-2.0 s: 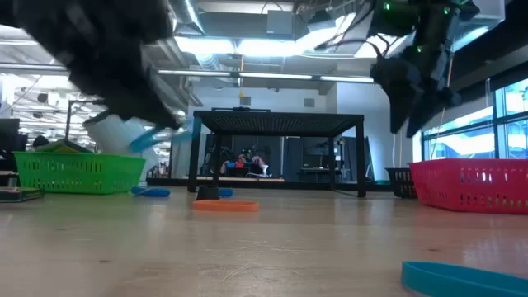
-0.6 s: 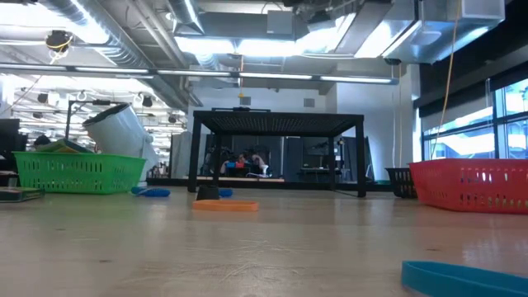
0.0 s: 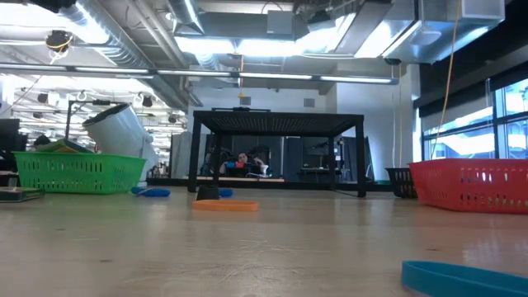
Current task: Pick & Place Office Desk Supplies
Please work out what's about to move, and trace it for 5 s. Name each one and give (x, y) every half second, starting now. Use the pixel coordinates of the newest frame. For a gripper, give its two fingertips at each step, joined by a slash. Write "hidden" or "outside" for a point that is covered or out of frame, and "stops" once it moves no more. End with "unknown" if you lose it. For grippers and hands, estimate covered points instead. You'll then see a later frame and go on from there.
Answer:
teal wristband: hidden hidden hidden hidden (266, 12) (350, 60) (399, 94) hidden hidden hidden hidden
robot's left gripper: outside outside outside outside outside (253, 15)/outside (253, 16)/outside (250, 24)/(250, 1) (247, 32)/(247, 9) stops
robot's right gripper: outside outside outside outside outside (347, 56)/(347, 56) (394, 92)/(394, 92) (407, 110)/(407, 110) (417, 153)/(417, 153) (410, 157)/(414, 157) (406, 158)/(418, 157)

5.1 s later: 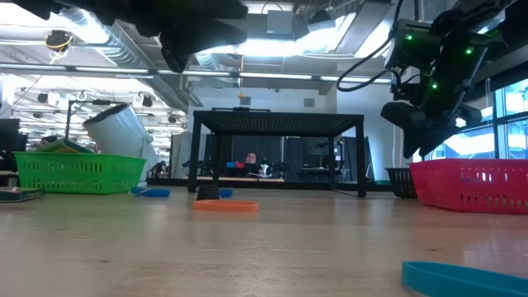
orange wristband: (225, 205) (225, 205) (225, 205) (231, 191) (244, 156) (257, 121) hidden hidden hidden hidden hidden
robot's left gripper: (246, 38)/(245, 16) (223, 112)/(221, 106) (230, 201)/(229, 205) (222, 228)/(221, 231) (226, 225)/(226, 225) (270, 106)/(270, 106) outside outside outside outside outside
robot's right gripper: (405, 158)/(419, 157) (391, 127)/(405, 127) (343, 86)/(356, 93) (325, 92)/(338, 97) (319, 83)/(332, 89) (318, 84)/(330, 90) (284, 64)/(289, 73) (252, 5)/(248, 20) outside outside outside

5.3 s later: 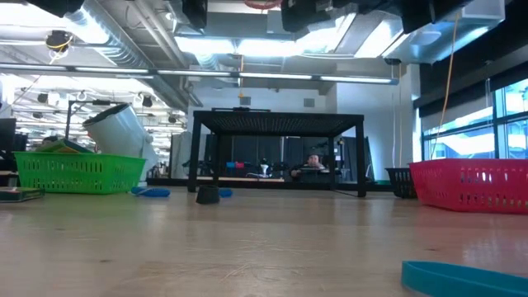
orange wristband: (262, 1) (266, 2) (280, 11) (328, 44) (374, 73) hidden hidden hidden hidden hidden hidden
small black rubber cap: (208, 195) (208, 195) (208, 195) (208, 195) (208, 195) (208, 195) (208, 195) (208, 195) (214, 195) (228, 198) (230, 198)
robot's left gripper: outside outside outside (250, 43)/(251, 23) (248, 49)/(250, 30) (247, 46)/(247, 26) (246, 48)/(247, 28) (201, 141)/(205, 137) (197, 191)/(210, 191) (216, 193)/(232, 186) (213, 204)/(220, 207)
robot's right gripper: outside outside outside (304, 26)/(304, 27) (374, 103)/(375, 103) (414, 159)/(415, 159) (412, 161)/(421, 161) (394, 140)/(409, 141) (369, 106)/(383, 111) (361, 100)/(375, 106) (360, 97)/(374, 103)

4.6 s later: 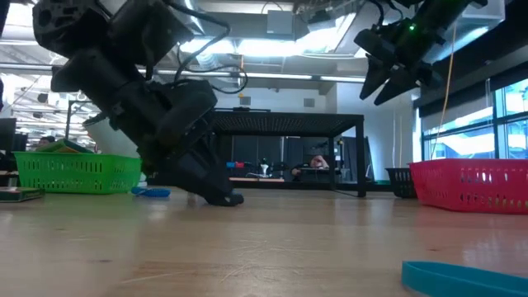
small black rubber cap: (231, 198) (230, 198) (248, 135) (266, 73) hidden hidden hidden hidden hidden hidden hidden
robot's left gripper: (216, 195)/(230, 190) (213, 206)/(218, 208) (222, 185)/(222, 185) (256, 69)/(257, 69) outside outside outside stops
robot's right gripper: (360, 99)/(374, 105) (360, 98)/(373, 103) (346, 98)/(359, 103) (298, 36)/(308, 52) outside outside outside outside outside outside outside

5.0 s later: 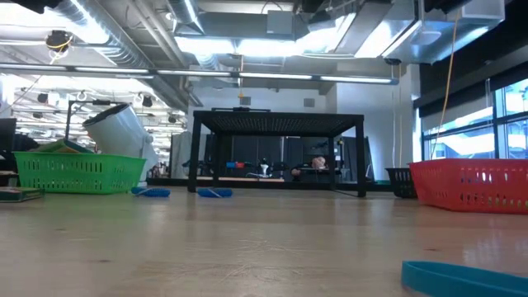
small black rubber cap: hidden hidden hidden (384, 111) (411, 148) hidden hidden hidden hidden hidden hidden
robot's left gripper: outside outside (233, 53)/(238, 37) (231, 58)/(236, 42) (231, 58)/(236, 42) (231, 59)/(236, 43) (225, 72)/(231, 61) (168, 167)/(176, 170) (166, 183)/(176, 186) (149, 196)/(155, 199) (146, 201)/(146, 201)
robot's right gripper: outside outside (306, 39)/(306, 40) (393, 103)/(393, 103) (428, 147)/(429, 147) (425, 154)/(433, 152) (417, 151)/(436, 147) (408, 149)/(425, 147) (402, 147)/(419, 146) (398, 146)/(415, 145) (397, 146)/(414, 146)

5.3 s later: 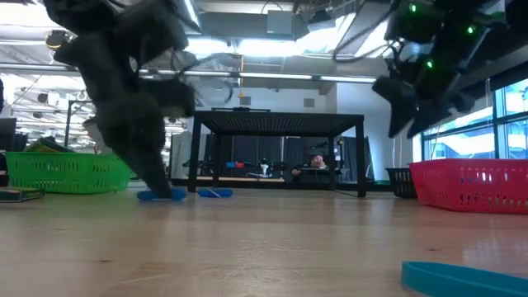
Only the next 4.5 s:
blue coiled ring: (162, 195) (230, 133) hidden hidden hidden hidden hidden hidden hidden (473, 149)
robot's left gripper: (167, 196)/(167, 195) (254, 35)/(252, 32) outside outside outside outside outside (245, 68)/(253, 54) (231, 97)/(239, 88) (230, 102)/(238, 94)
robot's right gripper: (390, 139)/(407, 140) (328, 51)/(341, 66) outside outside outside outside outside (276, 28)/(276, 30) (361, 103)/(362, 104) (469, 143)/(469, 143)

